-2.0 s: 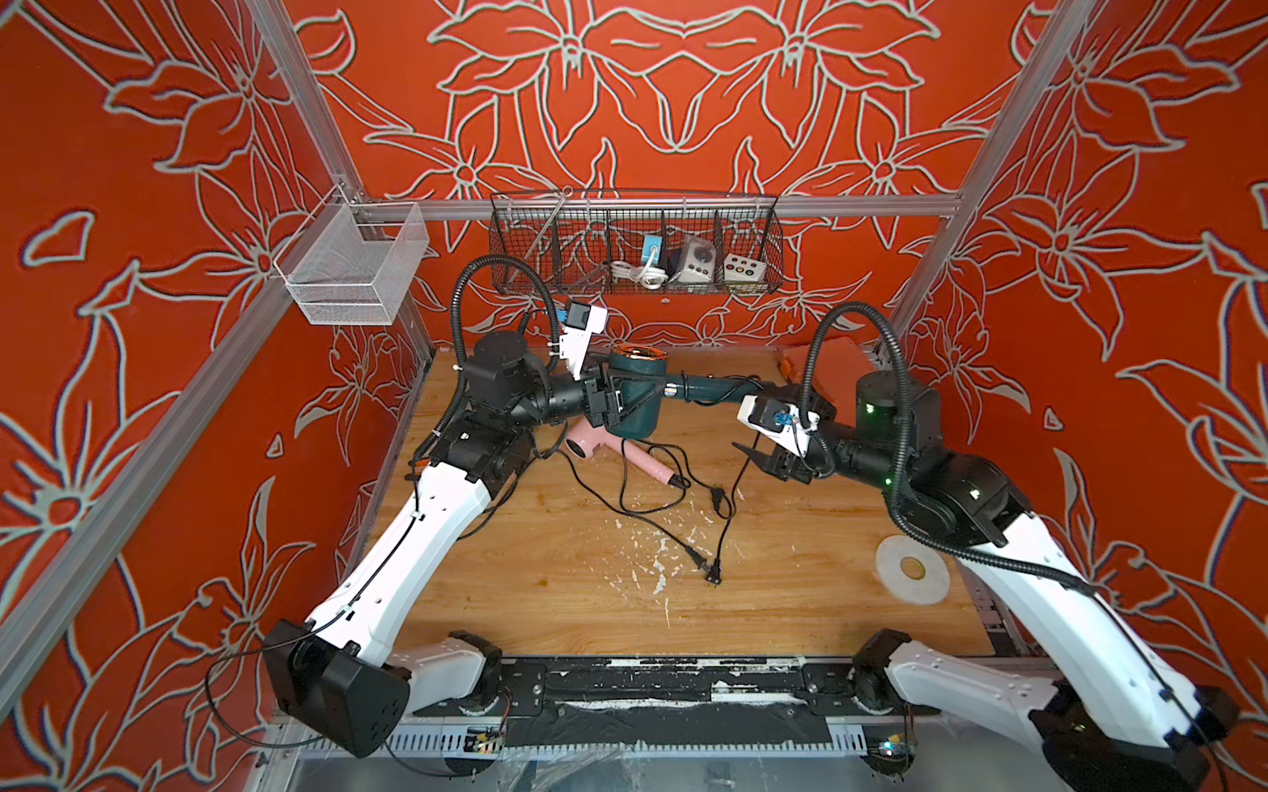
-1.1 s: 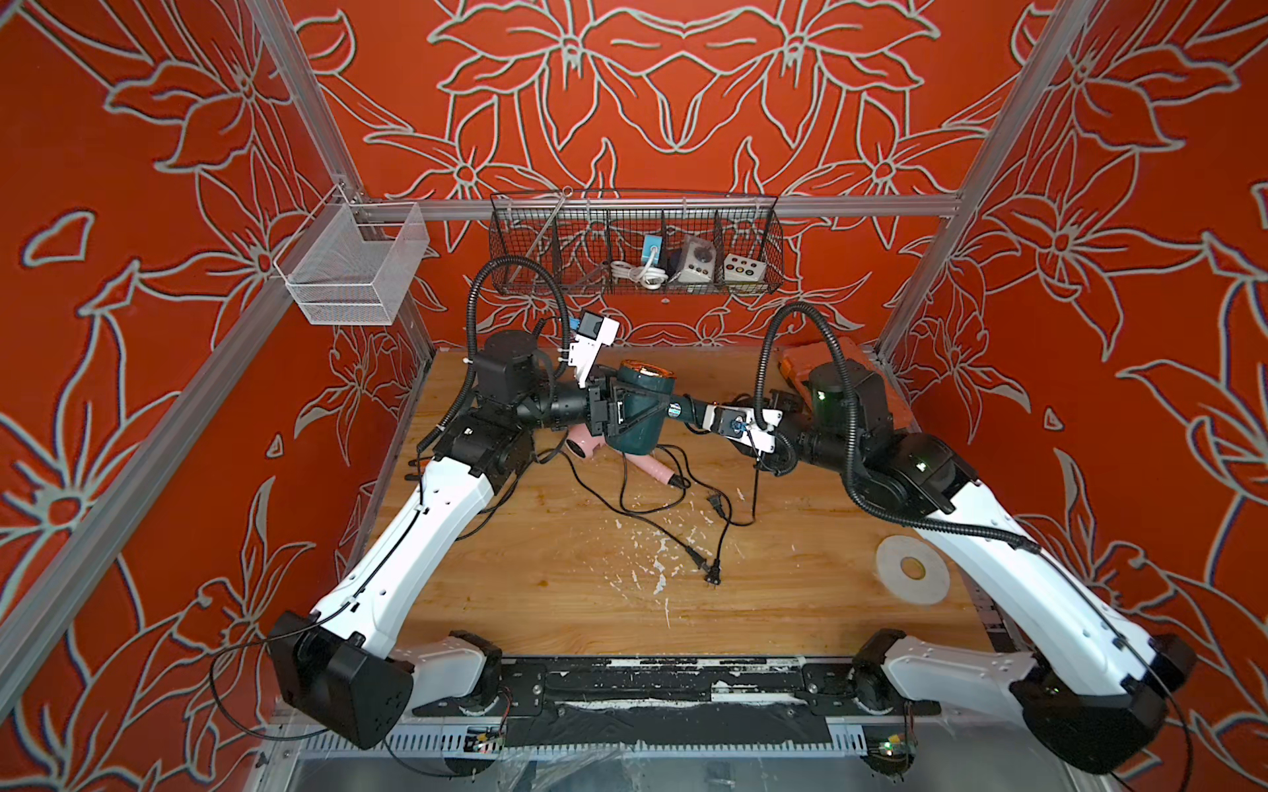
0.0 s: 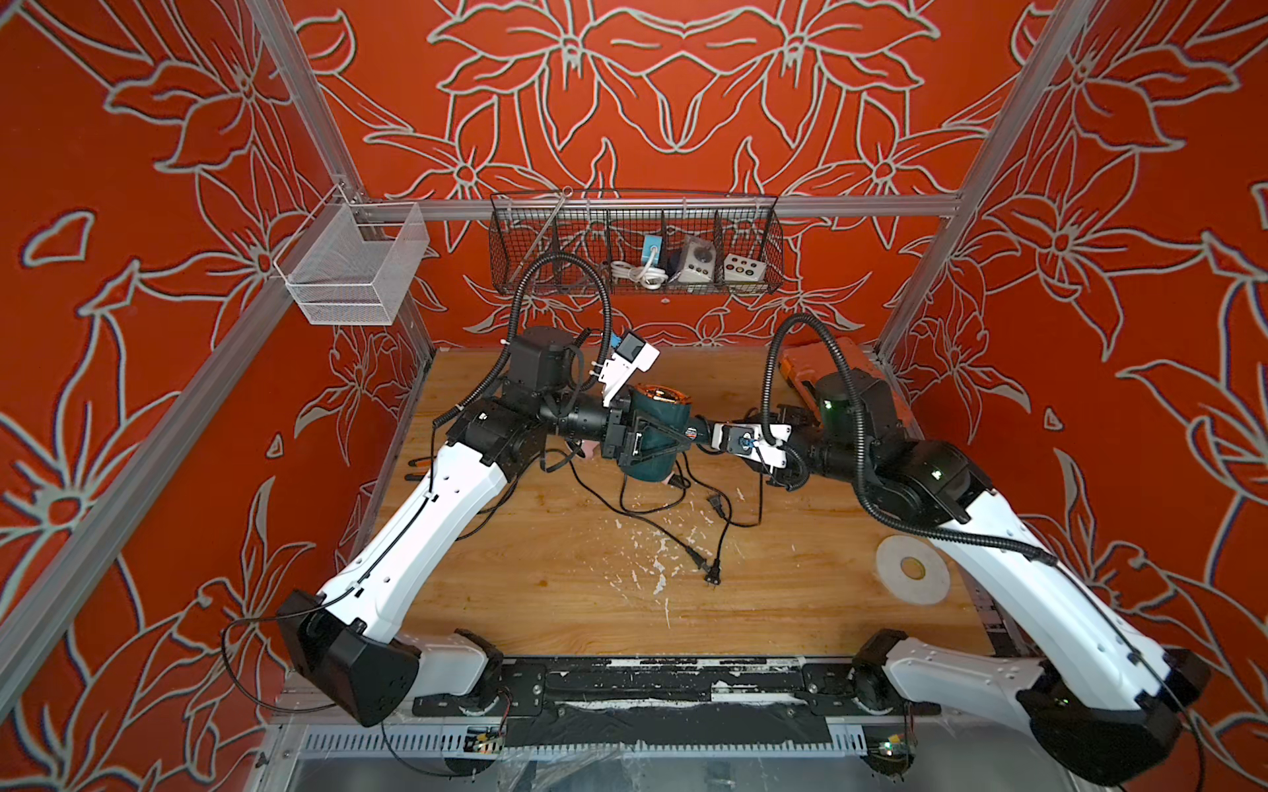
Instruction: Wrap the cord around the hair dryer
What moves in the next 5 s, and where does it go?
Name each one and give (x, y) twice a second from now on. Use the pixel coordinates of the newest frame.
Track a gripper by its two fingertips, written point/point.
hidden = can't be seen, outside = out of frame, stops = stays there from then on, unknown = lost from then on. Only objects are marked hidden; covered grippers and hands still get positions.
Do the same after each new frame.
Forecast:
dark teal hair dryer with black cord: (682, 436) (685, 438) (679, 421) (670, 397) (667, 381) (665, 366) (663, 360) (662, 359) (653, 353) (655, 410) (677, 457)
robot's left gripper: (677, 422)/(689, 446) (683, 425)/(693, 446) (653, 404)/(669, 423) (651, 384)/(666, 402) (647, 361)/(663, 380) (646, 351)/(663, 369) (647, 348)/(664, 365) (647, 346)/(664, 363) (632, 339)/(652, 352) (635, 408)/(655, 415) (669, 464)/(676, 480)
robot's right gripper: (729, 447)/(733, 424) (732, 449)/(736, 426) (755, 432)/(783, 378) (789, 447)/(838, 406) (746, 502)/(777, 472) (699, 540)/(721, 508) (672, 536)/(688, 507) (668, 515)/(669, 513) (695, 513)/(697, 510) (751, 418)/(754, 414) (763, 343)/(766, 340)

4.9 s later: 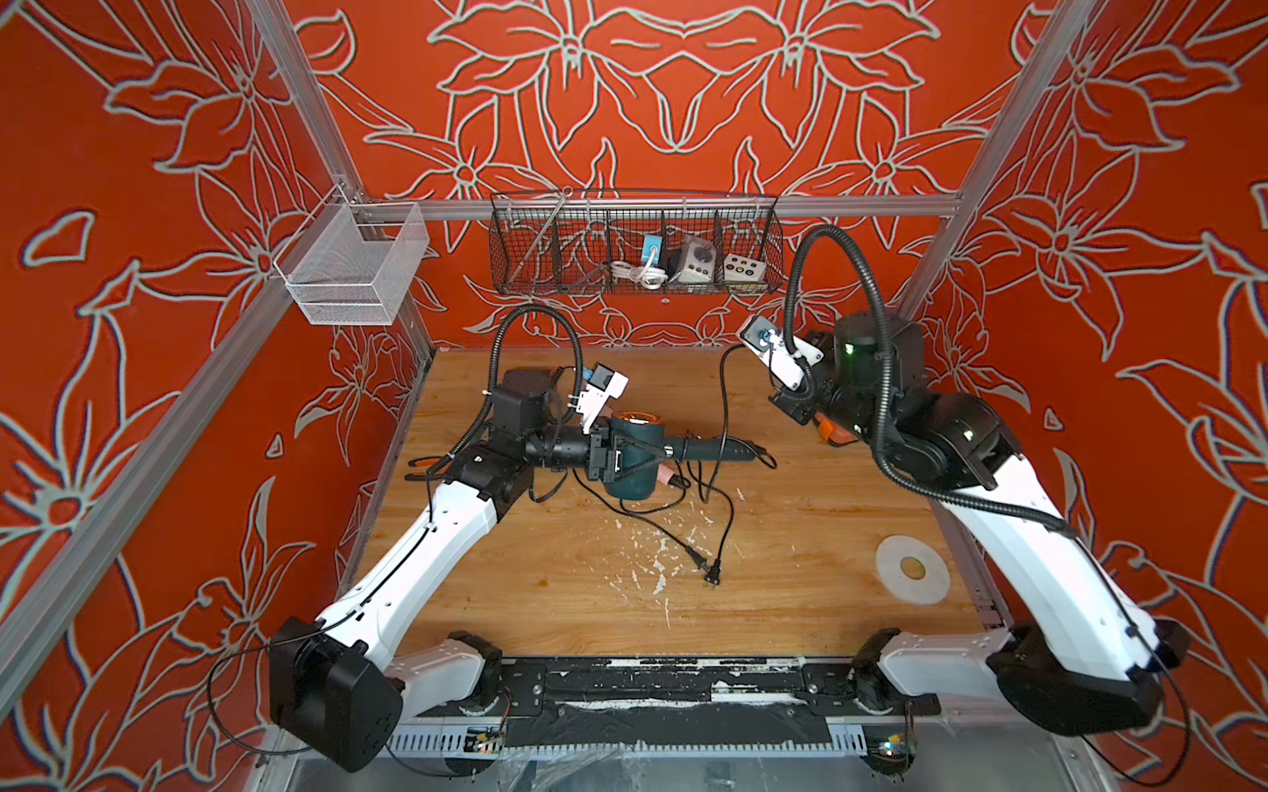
dark teal hair dryer with black cord: (666, 453) (708, 468) (735, 463) (699, 388) (684, 362) (669, 371) (655, 389) (659, 432) (691, 480) (711, 470) (692, 402)
robot's left gripper: (651, 443)/(663, 456) (705, 481)/(702, 502) (713, 446)/(705, 475) (682, 378)/(683, 396) (671, 355)/(674, 362) (660, 354)/(669, 358) (642, 382)/(665, 388) (642, 410)/(665, 417) (688, 484)/(694, 505) (701, 463)/(696, 489) (681, 380)/(679, 397)
robot's right gripper: (768, 355)/(770, 352) (753, 345)/(755, 342) (748, 404)/(749, 403) (743, 429)/(745, 428) (712, 491)/(713, 489) (702, 544)/(704, 542) (700, 500)/(702, 496) (738, 436)/(739, 432) (769, 361)/(771, 358) (759, 399)/(761, 397) (747, 409)/(749, 408)

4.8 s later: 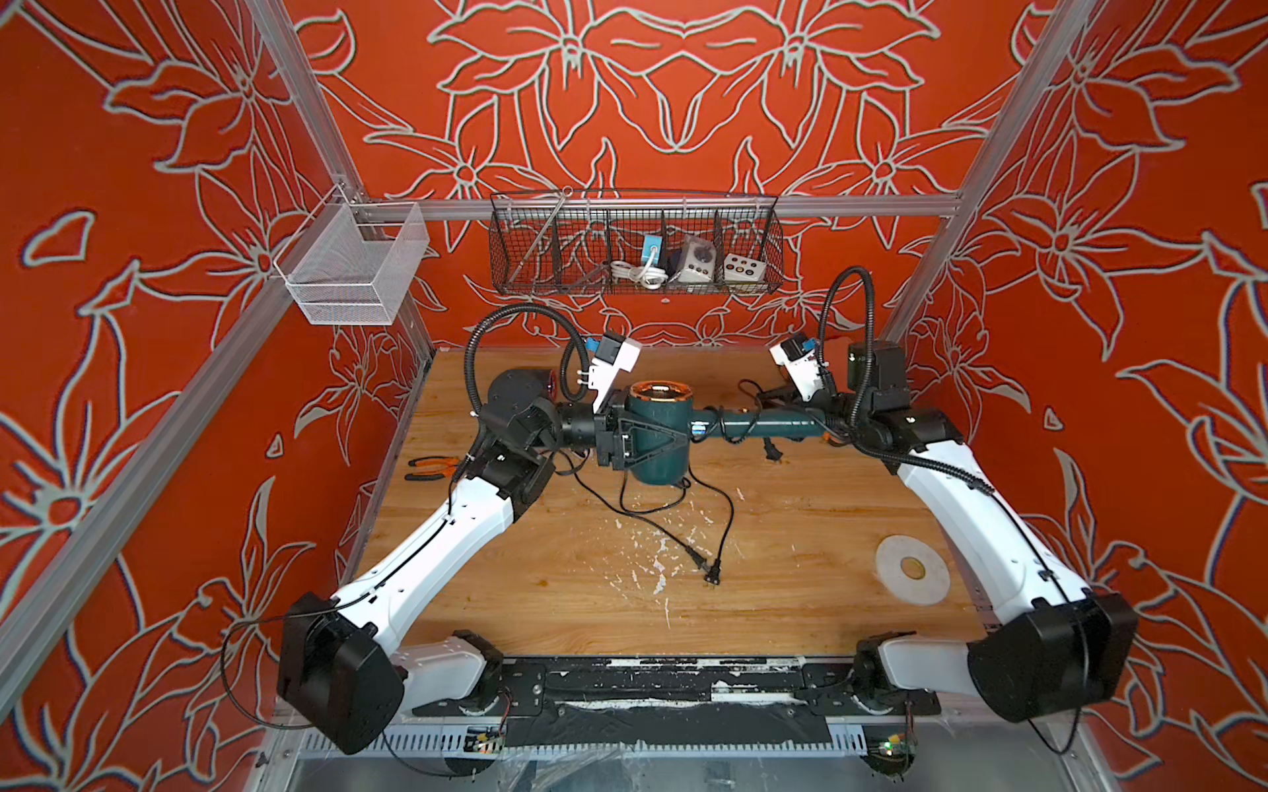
dark teal hair dryer with black cord: (703, 428) (675, 363) (656, 373) (663, 422) (679, 466) (685, 474) (688, 446) (691, 419) (688, 395) (678, 386) (670, 398)
robot's left gripper: (687, 415)/(684, 437) (663, 354)/(667, 364) (638, 358)/(652, 360) (646, 399)/(668, 405) (670, 467)/(682, 493) (673, 461)/(679, 490) (671, 426)/(673, 444) (675, 399)/(677, 417) (674, 383)/(677, 401) (651, 373)/(664, 381) (649, 385)/(670, 395)
robot's right gripper: (755, 400)/(757, 399) (741, 428)/(742, 427) (716, 474)/(717, 472) (743, 443)/(745, 440) (735, 410)/(737, 407) (728, 430)/(729, 428) (722, 419)/(722, 417) (719, 418)/(721, 413) (717, 428)/(718, 427) (729, 438)/(731, 437) (735, 449)/(737, 447)

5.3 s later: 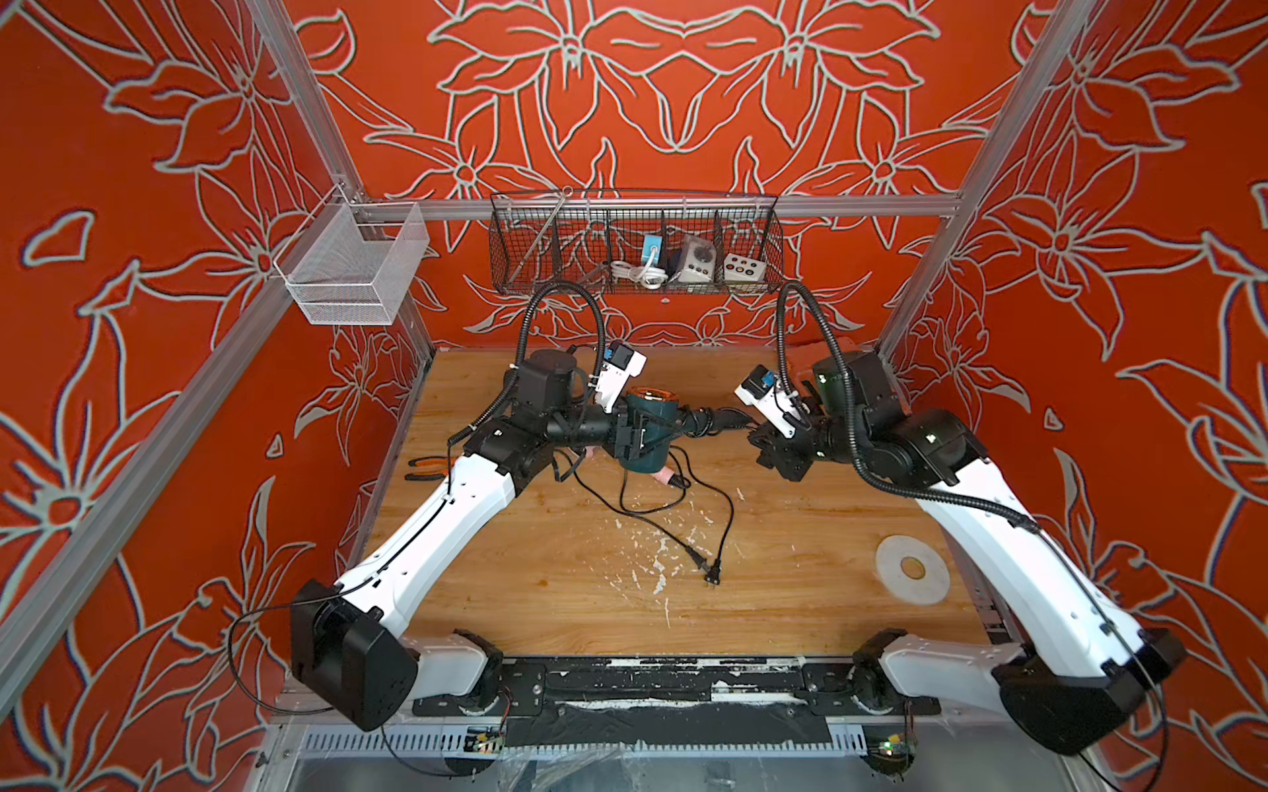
dark teal hair dryer with black cord: (670, 430) (672, 467) (677, 493) (691, 502) (706, 510) stops
robot's left gripper: (658, 416)/(679, 431) (662, 452)/(682, 469) (669, 486)/(687, 499) (690, 495)/(707, 505) (698, 502)/(715, 507) (702, 501)/(718, 504) (700, 503)/(718, 506) (698, 503)/(718, 505) (698, 503)/(718, 505) (700, 501)/(719, 502) (697, 495)/(715, 495)
robot's right gripper: (750, 439)/(752, 436) (734, 435)/(736, 432) (726, 478)/(728, 476) (726, 494)/(736, 482) (734, 503)/(755, 483) (753, 508)/(779, 490) (756, 516)/(783, 500) (759, 519)/(786, 502) (763, 521)/(789, 504) (767, 520)/(794, 503) (770, 514)/(798, 498)

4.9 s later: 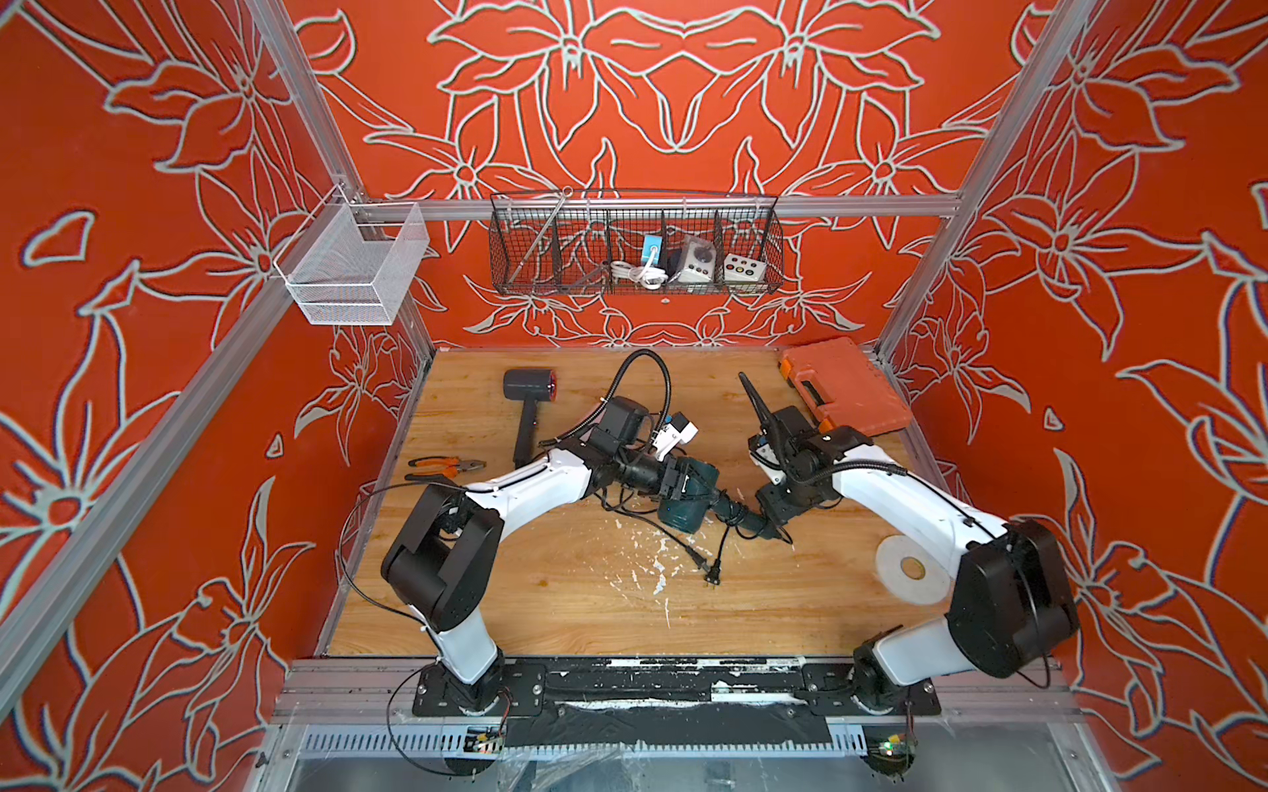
robot's right gripper: (769, 516)/(797, 499) (771, 513)/(800, 497) (774, 506)/(804, 491) (762, 512)/(796, 500) (757, 522)/(793, 514) (747, 517)/(783, 510) (739, 519)/(773, 511) (735, 526)/(767, 513) (730, 536)/(761, 517) (733, 533)/(762, 511) (731, 535)/(751, 516)

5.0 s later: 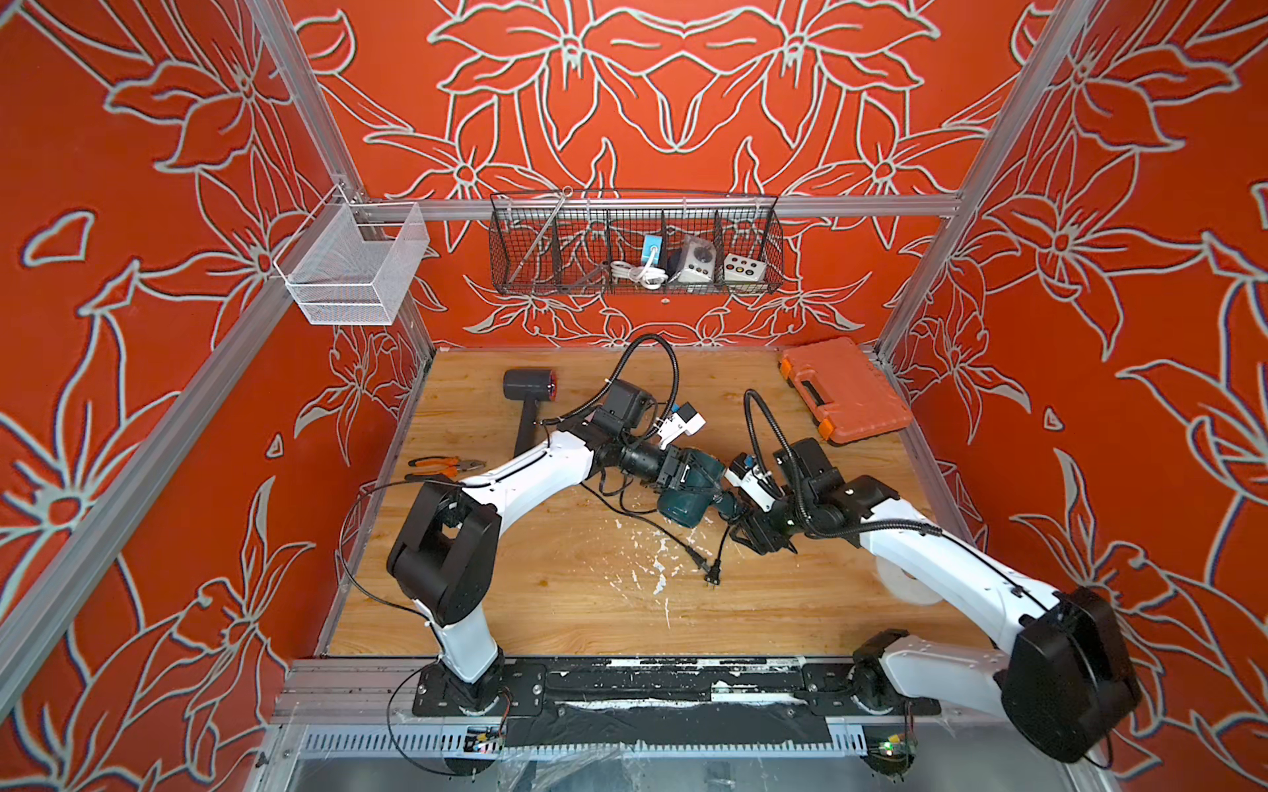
dark teal hair dryer with black cord: (709, 493) (713, 490) (717, 487) (737, 461) (749, 464) (766, 473) stops
robot's left gripper: (704, 492)/(720, 491) (699, 499)/(715, 495) (704, 488)/(724, 485) (714, 462)/(734, 466) (683, 434)/(704, 438) (680, 445)/(701, 449) stops
robot's right gripper: (731, 535)/(751, 516) (723, 546)/(733, 530) (726, 539)/(737, 524) (736, 508)/(748, 500) (737, 513)/(749, 510) (762, 506)/(773, 511) (771, 512)/(782, 519) (772, 510)/(791, 521) (776, 509)/(801, 522) (782, 510)/(809, 524) (774, 517)/(801, 531)

